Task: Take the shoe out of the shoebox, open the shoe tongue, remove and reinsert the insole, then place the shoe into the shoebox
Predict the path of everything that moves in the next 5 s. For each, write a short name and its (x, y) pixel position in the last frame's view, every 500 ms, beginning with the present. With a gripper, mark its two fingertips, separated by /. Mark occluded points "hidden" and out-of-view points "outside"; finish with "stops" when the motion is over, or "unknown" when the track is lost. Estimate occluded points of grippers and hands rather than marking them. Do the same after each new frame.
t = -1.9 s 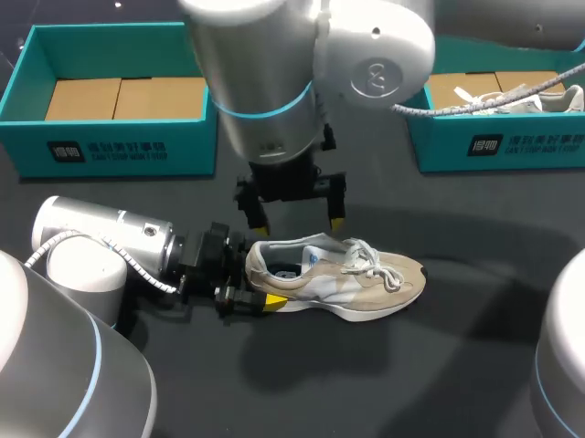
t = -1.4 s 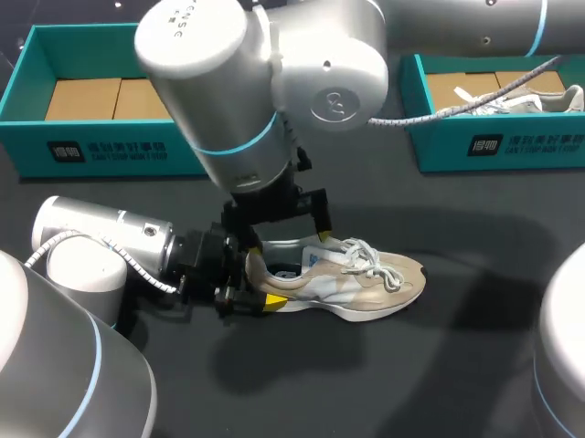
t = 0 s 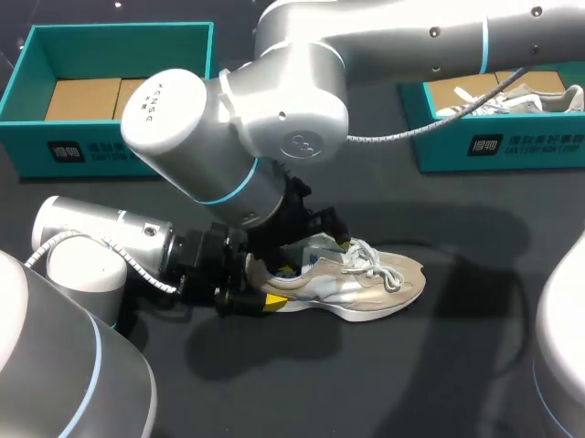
robot's right gripper: (295, 269)/(342, 251) (301, 276)/(346, 257) (317, 270)/(339, 261) (308, 274)/(340, 262) (323, 265)/(331, 263) (346, 242)/(348, 241) (358, 240)/(360, 240) (393, 246)/(395, 246) (407, 254)/(409, 254) (411, 257)/(431, 259) (405, 229)/(427, 229)

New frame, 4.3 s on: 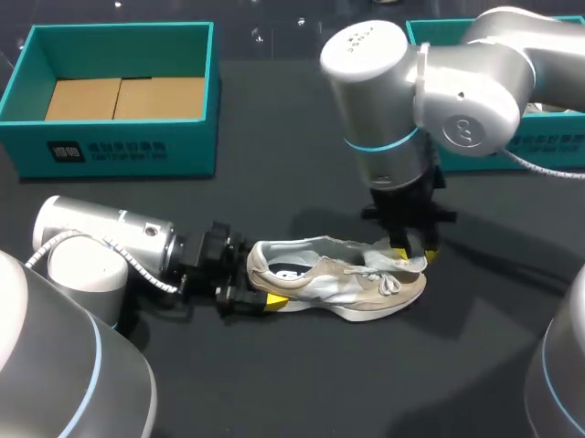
robot's right gripper: (409, 259)/(425, 260) (412, 243)/(434, 243) (385, 209)/(406, 205) (328, 198)/(328, 198) (310, 211)/(310, 211) (283, 249)/(283, 249) (282, 254)/(282, 254) (289, 263)/(289, 263) (289, 265)/(289, 265) (303, 271)/(303, 271) (324, 273)/(325, 270)

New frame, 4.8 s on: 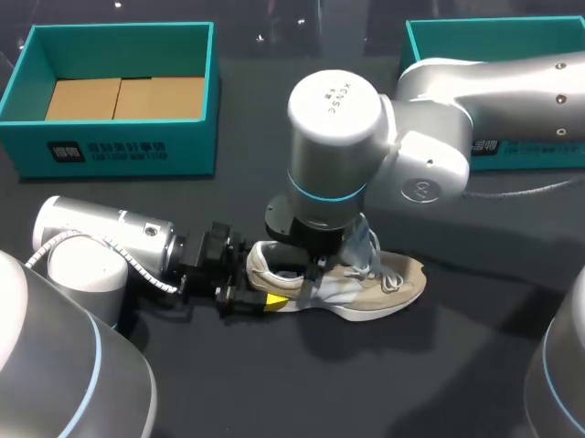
black insole with white logo: (334, 283) (334, 283) (334, 283) (335, 282) (337, 281) (340, 275) (334, 272) (321, 269) (308, 266) (303, 265) (303, 265)
robot's right gripper: (317, 272)/(317, 272) (324, 279)/(329, 264) (317, 288)/(321, 272) (323, 290)/(324, 288) (323, 284)/(324, 282) (338, 272)/(338, 271) (324, 264)/(323, 263) (297, 261)/(297, 260) (295, 264)/(291, 250) (295, 259)/(292, 246) (289, 267)/(284, 255)

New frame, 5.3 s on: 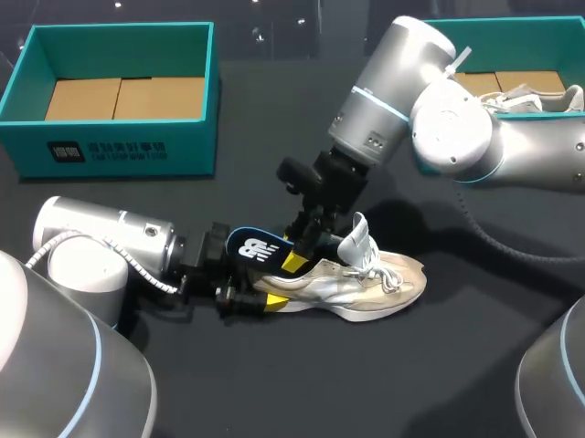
black insole with white logo: (303, 265) (297, 262) (288, 256) (278, 231) (282, 190) (307, 152) (336, 130) (374, 143) (401, 166) (414, 184) (421, 190)
robot's right gripper: (286, 273)/(282, 262) (276, 267)/(276, 265) (262, 258)/(261, 256) (246, 239)/(245, 237) (263, 180)/(262, 178) (275, 145)/(274, 144) (317, 123)/(317, 121) (342, 124)/(342, 123) (376, 144)/(376, 143) (394, 162)/(394, 161) (399, 169)/(399, 168)

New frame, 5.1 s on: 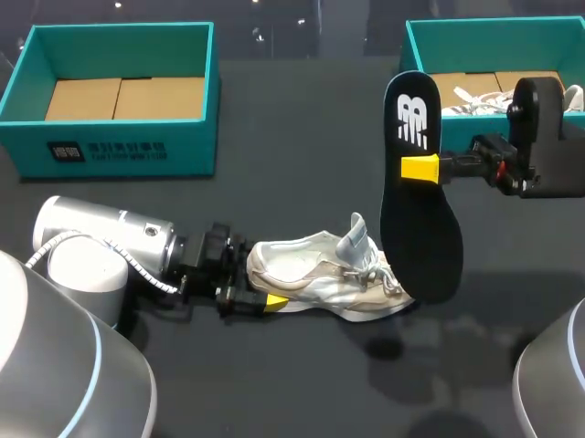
robot's left gripper: (291, 265)/(287, 302) (282, 264)/(278, 305) (271, 259)/(270, 300) (266, 258)/(264, 300) (263, 242)/(263, 286) (264, 237)/(266, 282) (263, 239)/(265, 284) (280, 227)/(281, 271) (305, 218)/(306, 260) (317, 234)/(318, 262) (320, 248)/(320, 259)

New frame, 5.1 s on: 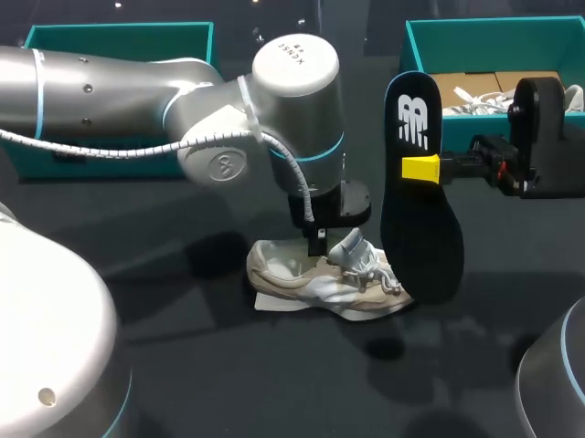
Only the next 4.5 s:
beige and white sneaker: (335, 278) (334, 273) (329, 265) (325, 262) (319, 265) (311, 268) (319, 273) (327, 277) (331, 283) (332, 284)
robot's left gripper: (320, 252)/(320, 258) (325, 252)/(324, 253) (320, 240)/(319, 242) (323, 234)/(321, 235) (325, 238)/(324, 238) (322, 242)/(320, 243) (330, 252)/(328, 252) (338, 261)/(336, 261) (356, 268)/(347, 268) (397, 232)/(350, 240)

